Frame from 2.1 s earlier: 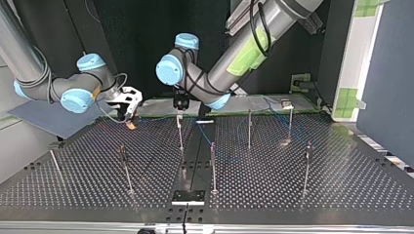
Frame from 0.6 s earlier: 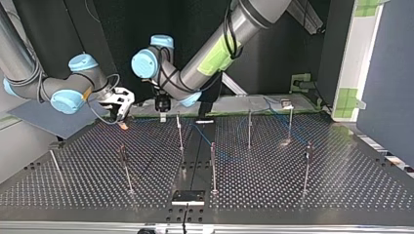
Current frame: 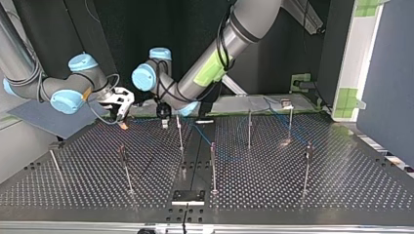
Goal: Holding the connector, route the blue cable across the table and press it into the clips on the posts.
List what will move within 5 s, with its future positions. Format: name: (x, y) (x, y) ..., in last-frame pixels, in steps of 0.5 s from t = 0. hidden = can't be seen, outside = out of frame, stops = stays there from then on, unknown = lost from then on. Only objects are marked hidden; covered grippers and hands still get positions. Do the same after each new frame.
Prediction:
blue cable with connector: (232, 140) (232, 140) (232, 140) (229, 139) (224, 138) (221, 137) (218, 137) (215, 137) (212, 138) stops
robot's left gripper: (165, 123) (162, 128) (161, 126) (161, 126) (156, 134) (152, 141) (146, 146) (151, 156) (162, 169) (156, 164) (155, 158)
robot's right gripper: (127, 121) (127, 121) (127, 121) (122, 126) (114, 133) (104, 138) (98, 143) (94, 145) (89, 147) stops

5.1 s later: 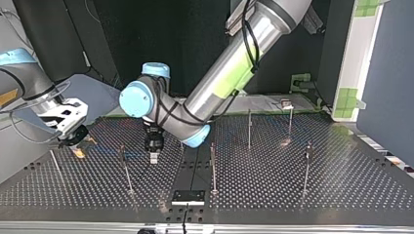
robot's left gripper: (154, 157) (138, 141) (155, 150) (163, 143) (153, 106) (155, 82) (175, 82) (197, 82) (209, 73) (219, 64) (224, 58)

